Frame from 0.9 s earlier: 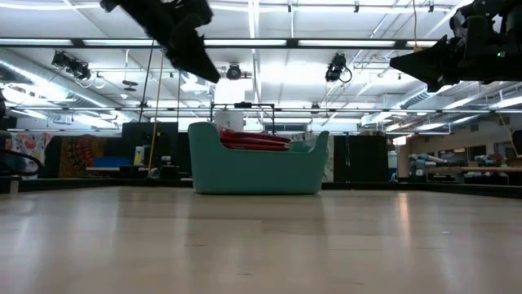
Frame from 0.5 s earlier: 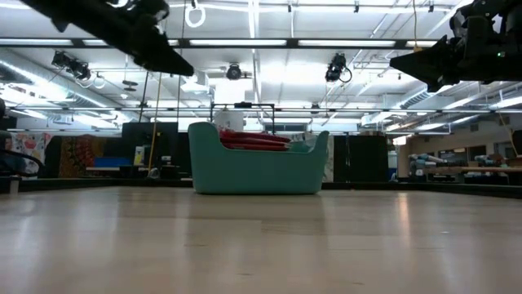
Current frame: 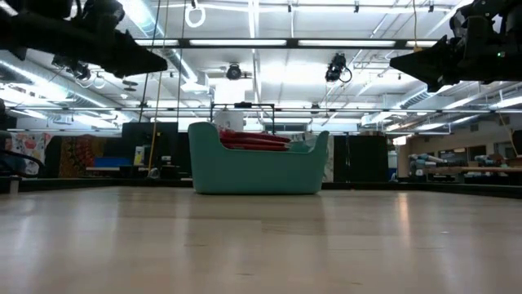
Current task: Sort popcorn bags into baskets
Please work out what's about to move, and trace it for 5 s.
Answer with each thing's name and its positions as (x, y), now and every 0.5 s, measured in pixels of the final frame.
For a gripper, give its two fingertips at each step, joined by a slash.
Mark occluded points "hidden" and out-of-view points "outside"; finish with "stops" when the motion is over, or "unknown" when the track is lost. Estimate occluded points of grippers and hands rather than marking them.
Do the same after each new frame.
left gripper: (167, 69)/(167, 61) (154, 73)/(153, 66) (145, 62)/(144, 56) stops

